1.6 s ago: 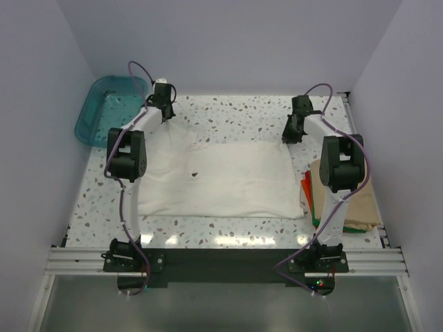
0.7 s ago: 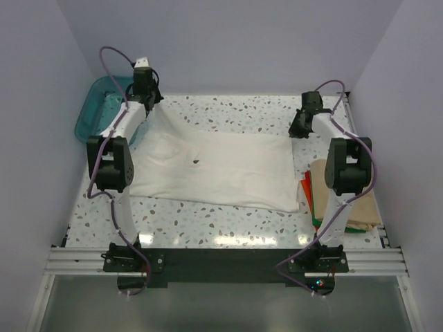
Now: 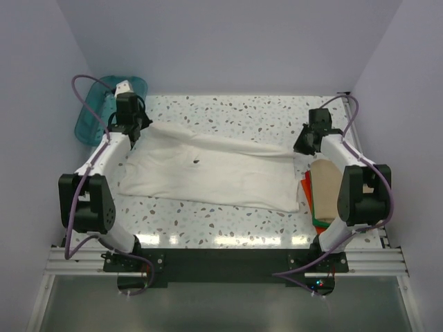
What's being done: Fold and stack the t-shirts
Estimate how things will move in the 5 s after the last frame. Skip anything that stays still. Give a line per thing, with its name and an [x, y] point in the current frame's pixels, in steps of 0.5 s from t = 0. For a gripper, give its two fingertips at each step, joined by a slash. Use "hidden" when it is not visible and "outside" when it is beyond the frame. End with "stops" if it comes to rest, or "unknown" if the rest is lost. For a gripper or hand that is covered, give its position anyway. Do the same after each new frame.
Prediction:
robot's left gripper: [144, 118]/[144, 118] [139, 141]/[139, 141] [134, 159]/[134, 159] [133, 168]/[134, 167] [135, 174]/[142, 167] [139, 176]/[147, 169] [139, 177]/[146, 170] [141, 179]/[147, 173] [143, 172]/[143, 172] [139, 168]/[139, 168] [139, 168]/[139, 168]
robot's right gripper: [296, 150]/[296, 150] [298, 161]/[298, 161] [298, 166]/[301, 167] [293, 165]/[301, 170] [282, 178]/[291, 184] [279, 180]/[288, 188] [283, 179]/[291, 187] [285, 181]/[286, 182] [288, 180]/[288, 180] [291, 178]/[291, 179] [286, 178]/[293, 184]

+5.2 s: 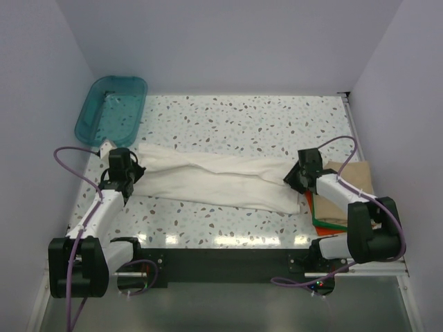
white t-shirt: [212, 179] [212, 179] [212, 179] [212, 180] [213, 180] [215, 179] [217, 178] [210, 178] [205, 171] stops
robot's left gripper: [139, 168]/[139, 168] [139, 166]/[139, 166] [137, 167]/[137, 167] [133, 172]/[140, 165] [157, 164]/[159, 162] [165, 156]/[167, 154] [181, 131]/[185, 129] [214, 119]/[223, 117] [220, 115]/[230, 112] [182, 118]/[190, 114] [160, 188]/[166, 184]
robot's right gripper: [285, 181]/[292, 186] [289, 182]/[289, 182] [297, 178]/[297, 178] [289, 174]/[300, 181] [260, 162]/[272, 163] [265, 177]/[277, 178] [255, 192]/[266, 195] [201, 212]/[212, 214] [211, 206]/[224, 208] [234, 217]/[247, 217] [234, 225]/[245, 225]

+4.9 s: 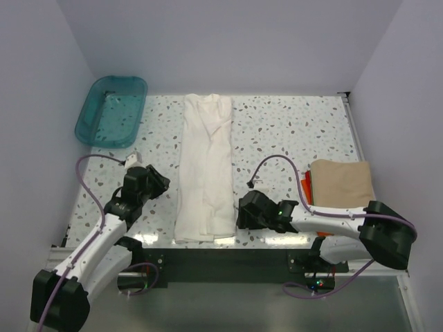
white t-shirt: [206, 170] [206, 170] [213, 174] [215, 175] [215, 175] [215, 175] [215, 175] [215, 169] [213, 157] [213, 150] [213, 147]
robot's left gripper: [162, 184]/[168, 180] [160, 197]/[165, 193] [178, 209]/[184, 207] [187, 229]/[195, 227] [187, 239]/[196, 237] [194, 247]/[199, 246] [198, 246]/[198, 246] [205, 229]/[205, 229] [203, 188]/[203, 188] [200, 159]/[200, 159] [193, 151]/[193, 151]
robot's right gripper: [237, 223]/[248, 223] [231, 230]/[235, 229] [252, 235]/[253, 235] [247, 238]/[252, 237] [247, 238]/[252, 237] [247, 237]/[252, 237] [252, 239]/[252, 239] [248, 226]/[248, 226] [234, 185]/[234, 185] [229, 155]/[229, 155] [231, 146]/[231, 146]

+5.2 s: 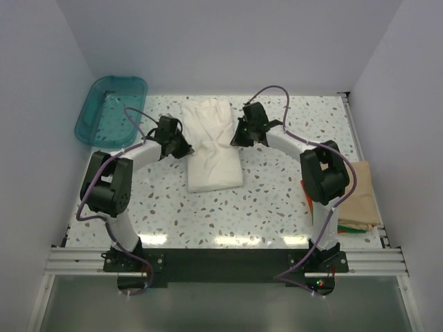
white t-shirt: [213, 146] [213, 146] [213, 146] [213, 146] [215, 145] [215, 145] [215, 145] [215, 145] [215, 145] [216, 149] [223, 165]
robot's left gripper: [192, 151]/[192, 151] [183, 147]/[191, 141] [203, 150]/[203, 150] [194, 143]/[194, 143] [191, 143]/[193, 142] [187, 165]/[194, 162] [188, 186]/[196, 182] [191, 189]/[198, 186] [198, 189]/[203, 186] [199, 192]/[199, 192] [202, 216]/[202, 216]
robot's right gripper: [232, 143]/[232, 143] [232, 137]/[242, 140] [227, 141]/[234, 143] [226, 143]/[232, 144] [232, 140]/[238, 142] [245, 153]/[255, 156] [246, 178]/[255, 181] [245, 178]/[251, 180] [245, 179]/[250, 181] [248, 185]/[248, 185] [258, 210]/[258, 210]

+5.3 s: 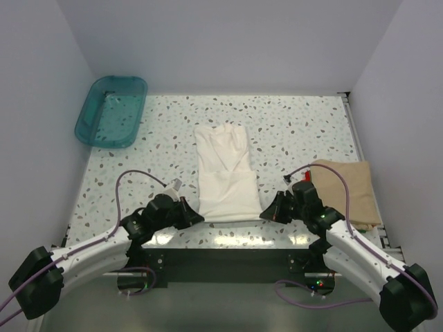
white t-shirt: [226, 175] [226, 172] [225, 157] [224, 149] [220, 144] [220, 144] [222, 145] [224, 145] stops
robot's left gripper: [202, 218]/[202, 218] [203, 212]/[203, 212] [205, 163]/[205, 163] [201, 129]/[201, 129] [188, 124]/[195, 119] [204, 119]/[204, 119] [196, 124]/[196, 124] [193, 117]/[195, 116] [218, 140]/[218, 140] [215, 157]/[215, 157] [219, 147]/[221, 147]
robot's right gripper: [261, 216]/[261, 216] [261, 207]/[261, 207] [253, 164]/[253, 164] [245, 125]/[245, 125] [234, 115]/[246, 120] [234, 124]/[240, 126] [237, 147]/[241, 150] [241, 137]/[247, 142] [238, 115]/[243, 120] [235, 118]/[239, 124] [249, 118]/[256, 126]

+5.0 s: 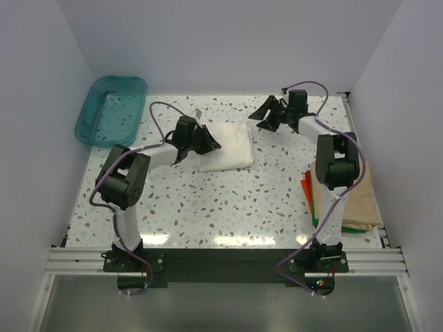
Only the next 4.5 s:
white t-shirt: [225, 147] [225, 147] [225, 147] [225, 147] [247, 149] [278, 148] [307, 145] [325, 146] [339, 146] [345, 144]
robot's left gripper: [219, 147]/[221, 147] [251, 160]/[252, 160] [251, 166]/[253, 166] [248, 147]/[250, 147] [221, 131]/[223, 131] [217, 137]/[219, 137] [219, 138]/[220, 138] stops
robot's right gripper: [249, 118]/[256, 126] [248, 132]/[258, 140] [240, 140]/[252, 146] [242, 146]/[243, 146] [268, 153]/[268, 153] [299, 150]/[300, 150] [328, 136]/[329, 136] [346, 134]/[347, 135] [356, 130]/[356, 130] [364, 130]/[365, 130]

